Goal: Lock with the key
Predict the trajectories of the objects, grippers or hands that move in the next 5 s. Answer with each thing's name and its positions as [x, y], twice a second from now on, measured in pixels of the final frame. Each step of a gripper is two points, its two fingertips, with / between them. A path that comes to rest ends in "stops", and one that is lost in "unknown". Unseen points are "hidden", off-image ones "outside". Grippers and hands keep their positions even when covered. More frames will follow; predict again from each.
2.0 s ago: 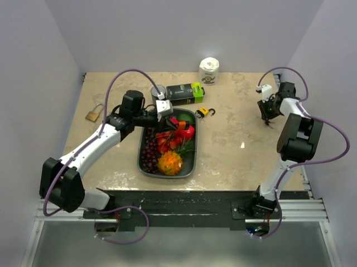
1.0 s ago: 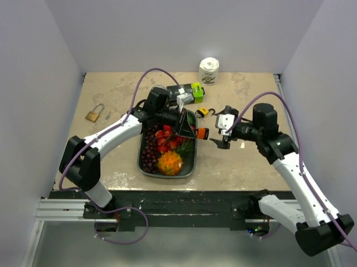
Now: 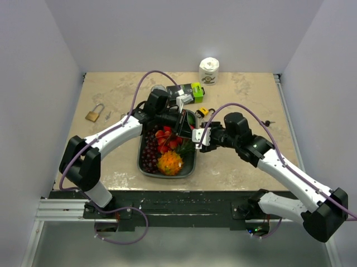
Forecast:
yellow padlock: [205, 112] [205, 112] [205, 112] [205, 112] [205, 112] [205, 112] [205, 112] [205, 112] [205, 112] [205, 113] [210, 117]
small keys on a ring: [200, 117] [200, 117] [200, 117] [200, 117] [200, 117] [200, 117] [200, 118] [201, 119] [201, 119] [202, 120] [207, 126]
robot's left gripper: [196, 137]/[196, 137] [193, 134]/[197, 137] [158, 88]/[173, 97] [149, 89]/[166, 97] [149, 91]/[166, 98] [150, 94]/[167, 101] [150, 95]/[167, 102] [151, 96]/[167, 102] stops
robot's right gripper: [199, 140]/[200, 126] [203, 135]/[205, 126] [239, 125]/[246, 121] [242, 124]/[249, 123] [245, 123]/[252, 122] [244, 119]/[257, 118] [219, 103]/[234, 99] [200, 110]/[211, 104] [200, 112]/[208, 106] [201, 112]/[205, 108] [206, 121]/[209, 116]

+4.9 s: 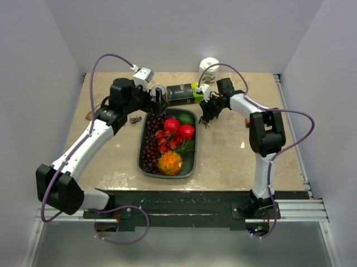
yellow padlock: [209, 115] [217, 135] [219, 140] [219, 140] [219, 140] hidden [216, 131] [212, 146] [211, 150] [209, 153] [208, 146]
small keys on a ring: [205, 123] [218, 143] [222, 148] [222, 148] [222, 148] [225, 147] hidden hidden hidden hidden hidden
robot's left gripper: [152, 97]/[168, 104] [153, 98]/[169, 105] [151, 97]/[167, 104] [152, 100]/[168, 106] [151, 101]/[168, 107] [156, 103]/[170, 112] [170, 106]/[176, 124] [199, 132]/[196, 148] [204, 141]/[202, 148] [203, 147]/[203, 149] [198, 143]/[198, 144]
robot's right gripper: [205, 118]/[208, 113] [218, 144]/[217, 132] [219, 132]/[231, 124] [216, 137]/[230, 132] [213, 144]/[225, 141] [217, 141]/[226, 138] [217, 140]/[220, 131] [214, 155]/[214, 146] [212, 160]/[211, 150] [211, 161]/[210, 152] [212, 152]/[216, 130]

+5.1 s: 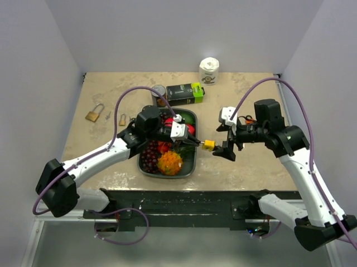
yellow padlock: [208, 145] [210, 141] [210, 141] [211, 140] [211, 140] [211, 140] [211, 140] [211, 140] [210, 140] [207, 139] [195, 143]
robot's left gripper: [199, 142]/[199, 144] [202, 140]/[202, 141] [203, 140]/[203, 141] [201, 138]/[200, 145] [201, 138]/[200, 142] [201, 137]/[200, 142] [200, 139]/[200, 139] [204, 140]/[204, 140] [207, 141]/[207, 142] [201, 137]/[201, 138] [189, 142]/[189, 142]
robot's right gripper: [213, 152]/[216, 130] [212, 154]/[213, 135] [211, 147]/[211, 141] [211, 147]/[212, 140] [211, 147]/[212, 140] [211, 146]/[211, 140] [210, 146]/[211, 140] [210, 147]/[211, 140] [210, 148]/[211, 142] [205, 150]/[208, 133] [208, 144]/[211, 130]

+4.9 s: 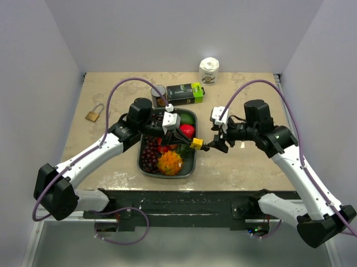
yellow padlock: [195, 143] [195, 143] [194, 141] [181, 122] [179, 117] [179, 117] [179, 120] [184, 134] [190, 147] [192, 149] [194, 150]
small keys on a ring: [206, 149] [206, 149] [205, 145] [213, 136] [227, 128] [232, 125] [234, 124] hidden [234, 124] stops
robot's left gripper: [189, 141]/[189, 142] [189, 142]/[189, 142] [189, 139]/[189, 140] [175, 121]/[175, 122] [173, 116]/[173, 117] [172, 115]/[172, 116] [172, 120]/[172, 121] [177, 133]/[177, 133] [184, 145]/[184, 145] [187, 146]/[186, 147] [188, 146]/[188, 147]
robot's right gripper: [208, 144]/[211, 130] [206, 149]/[206, 136] [204, 143]/[204, 142] [215, 134]/[215, 134] [229, 127]/[229, 127] [233, 126]/[233, 126] [226, 120]/[235, 117] [212, 133]/[217, 111] [206, 155]/[206, 131] [206, 155]/[205, 135] [204, 153]/[203, 137]

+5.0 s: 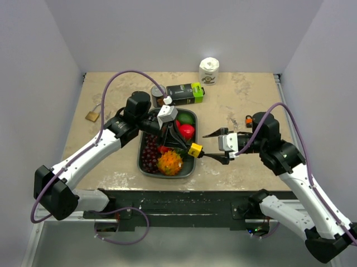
yellow padlock: [194, 150] [194, 150] [193, 151] [192, 152] [191, 153] [185, 149] [190, 134] [192, 141] [193, 140] [194, 138] [192, 131]
robot's left gripper: [188, 146]/[188, 147] [189, 147]/[188, 147] [187, 149]/[187, 149] [187, 150]/[187, 150] [188, 149]/[188, 149] [180, 145]/[180, 146] [185, 132]/[185, 132] [187, 138]/[187, 138] [189, 137]/[189, 137] [190, 136]/[190, 136] [186, 128]/[187, 128]
robot's right gripper: [204, 153]/[203, 137] [202, 155]/[200, 140] [201, 155]/[200, 146] [200, 153]/[199, 147] [198, 156]/[197, 149] [203, 149]/[207, 130] [200, 143]/[207, 122] [201, 146]/[203, 123] [198, 145]/[202, 125] [199, 145]/[204, 126] [200, 145]/[206, 123]

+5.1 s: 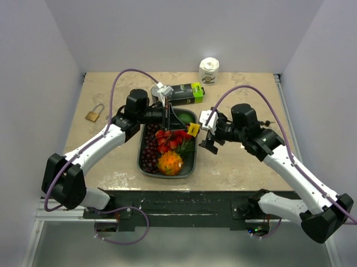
yellow padlock: [192, 129] [195, 128] [194, 127] hidden hidden [197, 129] hidden hidden hidden [223, 122] [223, 122]
robot's left gripper: [187, 127]/[187, 127] [190, 126]/[190, 126] [189, 125]/[189, 125] [188, 123]/[188, 123] [188, 123]/[188, 123] [178, 112]/[187, 115] [153, 86]/[166, 90] [150, 91]/[163, 94] [150, 93]/[163, 96] [151, 95]/[164, 98] [150, 96]/[163, 98]
robot's right gripper: [199, 144]/[205, 122] [193, 137]/[197, 115] [191, 132]/[195, 114] [190, 132]/[193, 119] [190, 130]/[192, 119] [193, 130]/[198, 120] [220, 117]/[229, 113] [218, 122]/[227, 121] [218, 123]/[226, 122] [218, 124]/[227, 124] [215, 124]/[230, 125]

